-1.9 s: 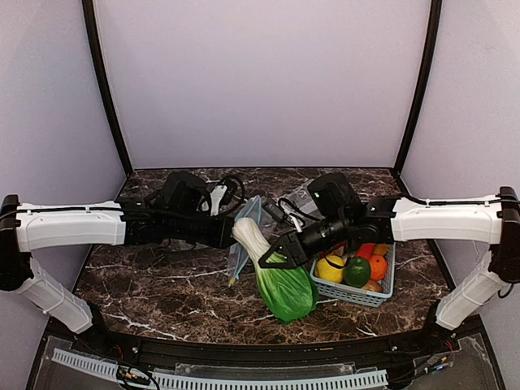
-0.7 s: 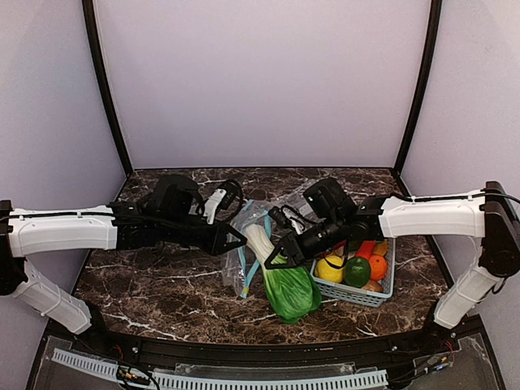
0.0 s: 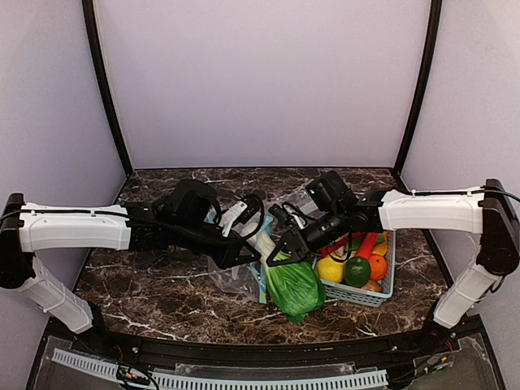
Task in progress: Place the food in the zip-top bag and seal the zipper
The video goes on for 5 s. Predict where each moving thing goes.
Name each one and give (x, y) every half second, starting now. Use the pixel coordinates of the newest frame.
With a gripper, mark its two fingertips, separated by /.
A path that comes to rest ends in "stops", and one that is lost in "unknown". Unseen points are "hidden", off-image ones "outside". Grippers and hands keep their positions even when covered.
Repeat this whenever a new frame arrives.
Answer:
bok choy: (286, 276) (284, 275) (282, 278) (284, 294) (281, 294) (281, 293) (279, 292) (276, 289) (272, 283) (267, 277) (262, 271)
clear zip-top bag with blue zipper: (238, 262) (238, 258) (231, 266) (232, 283) (229, 282) (227, 278) (227, 277) (229, 277) (230, 272) (231, 261) (232, 251)
robot's left gripper: (259, 257)/(259, 257) (263, 264)/(263, 265) (266, 266)/(266, 266) (267, 280)/(267, 280) (254, 257)/(263, 275) (188, 219)/(209, 227) (199, 232)/(210, 234) (219, 238)/(220, 238) (227, 244)/(227, 244) (191, 230)/(213, 237) (198, 272)/(220, 283)
robot's right gripper: (269, 263)/(275, 263) (266, 259)/(271, 260) (262, 267)/(267, 267) (267, 287)/(272, 285) (266, 286)/(270, 282) (265, 286)/(268, 282) (265, 287)/(268, 283) (262, 282)/(266, 278) (258, 279)/(262, 274) (252, 274)/(258, 271) (249, 258)/(256, 259)

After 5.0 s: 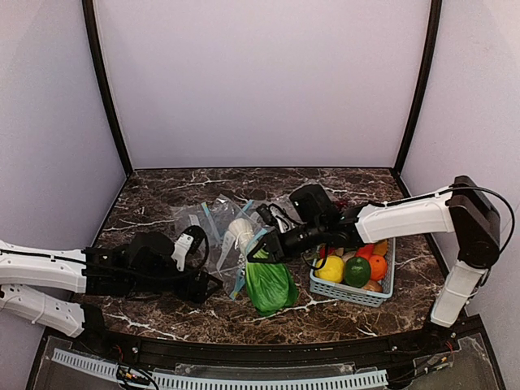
bok choy: (262, 271) (262, 272) (262, 272) (262, 268) (259, 265) (256, 270) (253, 270) (250, 268) (247, 263) (242, 252) (241, 250)
clear zip-top bag with blue zipper: (232, 250) (233, 250) (234, 249) (238, 245) (234, 248) (228, 257) (226, 260) (226, 261) (227, 259) (230, 254) (230, 250)
robot's left gripper: (199, 272)/(222, 283) (220, 267)/(242, 279) (232, 268)/(243, 275) (239, 272)/(239, 272) (246, 276)/(246, 276) (246, 269)/(246, 269) (244, 268)/(244, 268) (244, 269)/(244, 269) (245, 276)/(246, 276) (251, 278)/(252, 278) (256, 269)/(257, 269)
robot's right gripper: (249, 259)/(256, 259) (249, 259)/(256, 260) (249, 259)/(256, 260) (250, 256)/(258, 257) (246, 249)/(254, 251) (244, 260)/(267, 261) (253, 281)/(281, 276) (262, 294)/(278, 291) (265, 283)/(267, 283) (254, 268)/(255, 268) (248, 265)/(249, 265)

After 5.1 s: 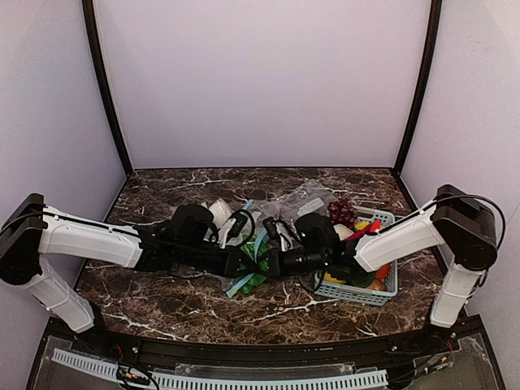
bok choy: (241, 250) (247, 258) (249, 261) (248, 260) (248, 260) (246, 257) (242, 248) (239, 243) (243, 244) (252, 252) (251, 266)
dark green avocado: (361, 272) (361, 272) (361, 272) (361, 272) (361, 272) (361, 272) (361, 272) (361, 272) (362, 272) (370, 273) (378, 273)
robot's left gripper: (255, 268)/(258, 268) (225, 270)/(243, 272) (209, 296)/(221, 293) (218, 296)/(225, 293) (222, 297)/(225, 296) (227, 295)/(227, 295) (237, 293)/(237, 292) (245, 289)/(246, 288) (254, 285)/(254, 285) (241, 285)/(241, 285) (227, 294)/(228, 294)
robot's right gripper: (250, 267)/(251, 267) (257, 279)/(258, 279) (256, 275)/(257, 275) (255, 274)/(256, 274) (254, 273)/(256, 274) (254, 271)/(255, 272) (249, 263)/(250, 263) (245, 262)/(246, 262) (244, 264)/(245, 264) (259, 269)/(261, 269) (267, 288)/(268, 288)

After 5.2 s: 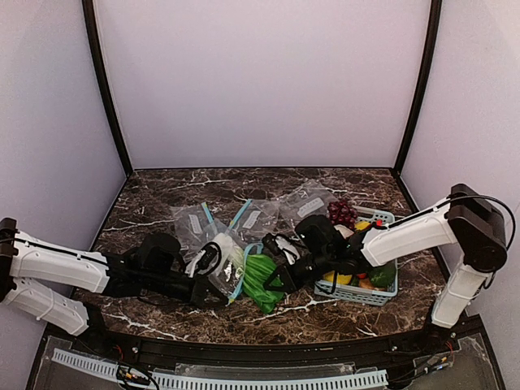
bok choy: (250, 273) (246, 280) (246, 285) (245, 286) (245, 286) (244, 288) (239, 296) (230, 308) (227, 302) (225, 295) (225, 294)
clear zip-top bag with blue zipper: (221, 264) (209, 278) (205, 286) (204, 287) (204, 286) (205, 287) (210, 290) (210, 292) (212, 288) (213, 284) (214, 281)
robot's left gripper: (227, 301)/(227, 301) (216, 307)/(227, 310) (203, 248)/(224, 255) (229, 249)/(247, 259) (239, 261)/(246, 266) (245, 266)/(246, 266) (257, 265)/(257, 265) (258, 270)/(259, 270) (266, 272)/(266, 272) (267, 278)/(269, 278) (257, 247)/(271, 252)
robot's right gripper: (265, 287)/(266, 286) (264, 292)/(265, 291) (265, 297)/(265, 296) (265, 298)/(266, 297) (265, 298)/(266, 297) (266, 300)/(266, 299) (260, 306)/(260, 305) (256, 312)/(257, 310) (251, 308)/(251, 306) (250, 296)/(251, 294) (247, 303)/(253, 290)

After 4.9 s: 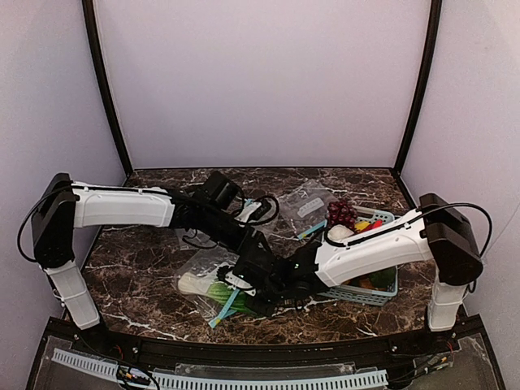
bok choy: (224, 294) (226, 292) (228, 292) (229, 291) (229, 289) (228, 288) (222, 289) (216, 298) (213, 299) (213, 294) (212, 294)
clear zip-top bag with blue zipper: (214, 281) (214, 281) (217, 282) (217, 281) (216, 280) (215, 277) (214, 281) (211, 296) (206, 299) stops
robot's left gripper: (259, 252)/(271, 257) (233, 232)/(251, 238) (222, 257)/(238, 268) (226, 278)/(245, 294) (231, 275)/(247, 290) (235, 277)/(241, 283) (245, 285)/(246, 285) (255, 294)/(255, 294) (234, 260)/(253, 276) (199, 250)/(222, 255) (213, 254)/(229, 257)
robot's right gripper: (249, 300)/(252, 292) (251, 310)/(267, 280) (260, 306)/(287, 290) (255, 310)/(275, 305) (254, 301)/(264, 298) (254, 300)/(258, 299) (254, 296)/(254, 295) (245, 283)/(245, 283) (246, 282)/(263, 277) (249, 285)/(266, 288) (239, 284)/(253, 287)

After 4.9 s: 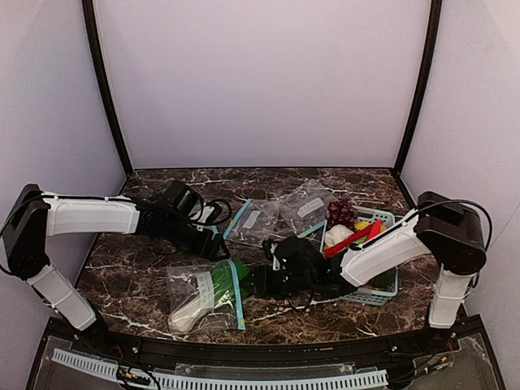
bok choy: (213, 294) (206, 293) (201, 291) (204, 275) (209, 261) (231, 256) (263, 277) (270, 290) (250, 306) (241, 313) (238, 313)
clear zip-top bag with blue zipper: (206, 297) (199, 297) (195, 295) (202, 280) (208, 263) (224, 256) (257, 279) (263, 292) (246, 311) (235, 317) (232, 317)
robot's left gripper: (210, 252)/(229, 256) (220, 261)/(230, 264) (228, 263)/(228, 263) (236, 248)/(236, 248) (243, 242)/(243, 242) (251, 235)/(251, 235) (275, 237)/(275, 237) (272, 246)/(272, 246) (258, 264)/(258, 264) (238, 272)/(238, 272) (232, 270)/(232, 270)
robot's right gripper: (241, 284)/(256, 287) (234, 284)/(245, 286) (231, 280)/(232, 280) (227, 272)/(227, 272) (225, 267)/(226, 267) (239, 254)/(239, 254) (287, 261)/(287, 260) (286, 263)/(286, 263) (260, 279)/(261, 279) (259, 290)/(276, 281) (250, 278)/(278, 274)

